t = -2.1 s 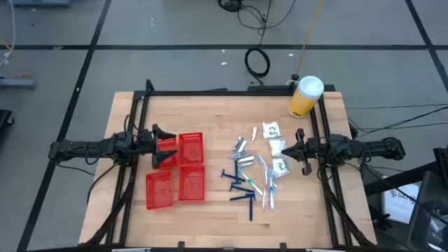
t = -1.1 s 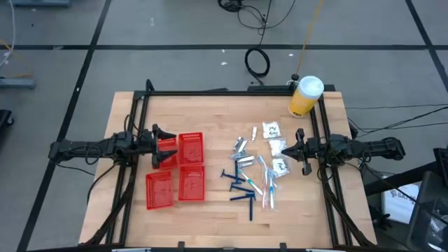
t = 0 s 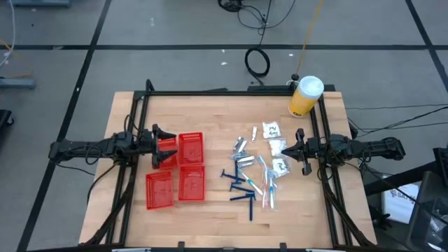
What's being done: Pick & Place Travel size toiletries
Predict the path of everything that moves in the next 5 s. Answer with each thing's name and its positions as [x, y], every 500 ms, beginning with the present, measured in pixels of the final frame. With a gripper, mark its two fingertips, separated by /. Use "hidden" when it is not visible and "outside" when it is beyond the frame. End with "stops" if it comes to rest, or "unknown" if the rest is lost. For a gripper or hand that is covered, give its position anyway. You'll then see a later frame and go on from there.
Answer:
robot's right gripper: [281, 153]/[281, 153] [281, 153]/[281, 153] [281, 153]/[281, 153] [281, 153]/[281, 153] [281, 153]/[281, 153] [285, 148]/[285, 148] [286, 147]/[286, 147] [279, 151]/[279, 151] [274, 165]/[273, 155] [285, 167]/[286, 158] [284, 160]/[289, 155]

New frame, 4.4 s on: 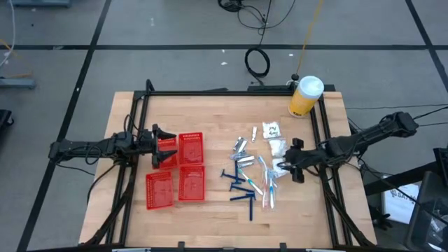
white plastic packet: [281, 167] [279, 167] [277, 168] [276, 168] [271, 165] [264, 159] [260, 153] [255, 146] [249, 139] [244, 140] [244, 141]
robot's left gripper: [178, 137]/[178, 151] [178, 137]/[178, 151] [178, 137]/[178, 151] [178, 137]/[178, 151] [178, 137]/[178, 151] [178, 137]/[178, 151] [178, 137]/[178, 151] [176, 133]/[177, 147] [183, 125]/[186, 138] [219, 122]/[224, 138] [241, 125]/[246, 141]
robot's right gripper: [284, 168]/[285, 158] [284, 162]/[289, 156] [280, 158]/[286, 154] [278, 161]/[281, 159] [273, 157]/[273, 157] [268, 150]/[268, 150] [267, 150]/[267, 150] [261, 141]/[261, 141] [256, 132]/[256, 132] [249, 134]/[249, 134] [249, 135]/[249, 135]

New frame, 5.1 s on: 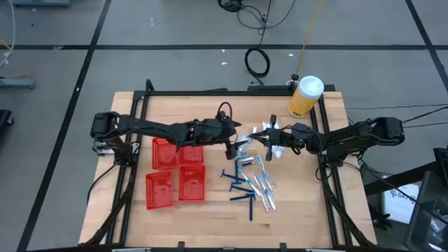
white plastic packet: [244, 141] [244, 141] [244, 141] [234, 130] [201, 135] [176, 146] [168, 153] stops
robot's left gripper: [242, 124]/[247, 140] [244, 125]/[249, 138] [246, 130]/[247, 132] [237, 120]/[237, 120] [206, 123]/[206, 123] [171, 139]/[171, 139] [160, 145]/[162, 146] [152, 136]/[164, 140] [186, 132]/[194, 141] [207, 124]/[212, 133] [213, 128]/[217, 136]
robot's right gripper: [249, 135]/[249, 135] [249, 135]/[249, 135] [249, 135]/[249, 135] [249, 138]/[250, 133] [253, 141]/[254, 129] [254, 142]/[255, 130] [254, 142]/[255, 130] [255, 141]/[257, 130] [269, 123]/[277, 117] [272, 125]/[280, 121] [271, 128]/[279, 125]

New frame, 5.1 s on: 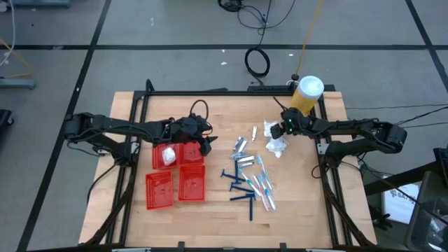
white plastic packet: [272, 129] [270, 128] [254, 128] [250, 122] [250, 120] [251, 119] [250, 119] [248, 119] [230, 116] [189, 128] [166, 146]
robot's left gripper: [213, 128]/[217, 137] [214, 128]/[218, 137] [220, 127]/[224, 136] [229, 125]/[233, 134] [235, 127]/[238, 136] [242, 125]/[246, 135] [242, 123]/[246, 130] [244, 127]/[244, 127] [224, 117]/[224, 117] [174, 139]/[174, 139] [154, 156]/[154, 156]
robot's right gripper: [272, 127]/[279, 124] [272, 124]/[273, 124] [255, 123]/[255, 123] [254, 119]/[254, 119] [254, 119]/[254, 119] [255, 118]/[255, 118] [255, 119]/[255, 119] [253, 122]/[254, 120] [259, 124]/[266, 113] stops

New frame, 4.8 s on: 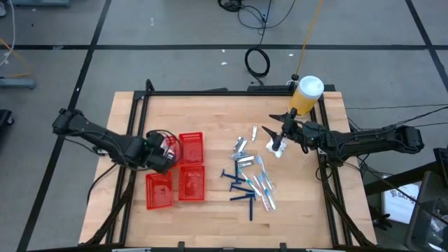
robot's left gripper: [157, 151]/[157, 151] [155, 158]/[155, 158] [160, 154]/[163, 156] [161, 149]/[170, 157] [152, 148]/[162, 157] [158, 144]/[167, 153] [184, 131]/[191, 142] [191, 126]/[197, 138] stops
robot's right gripper: [262, 126]/[268, 116] [262, 126]/[268, 116] [262, 126]/[268, 116] [263, 126]/[268, 116] [263, 126]/[268, 116] [263, 126]/[268, 116] [241, 150]/[241, 139] [215, 168]/[214, 157] [207, 171]/[206, 160] [204, 171]/[204, 160] [225, 164]/[225, 153]

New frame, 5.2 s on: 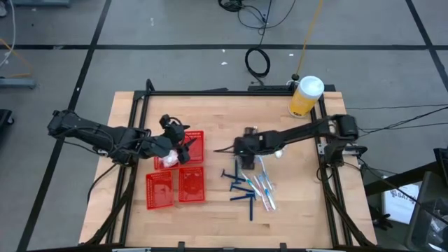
white plastic packet: [277, 146] [277, 146] [277, 146] [271, 142] [258, 152] [260, 162] stops
robot's left gripper: [191, 126]/[197, 137] [191, 120]/[197, 131] [189, 114]/[197, 124] [191, 114]/[199, 124] [219, 126]/[223, 138] [243, 140]/[243, 154] [250, 145]/[249, 159] [251, 150]/[248, 163] [251, 149]/[248, 163] [258, 153]/[255, 166] [256, 157]/[255, 163]
robot's right gripper: [243, 153]/[245, 143] [271, 149]/[277, 141] [273, 148]/[277, 143] [269, 142]/[270, 141] [257, 148]/[256, 147] [263, 159]/[262, 158] stops

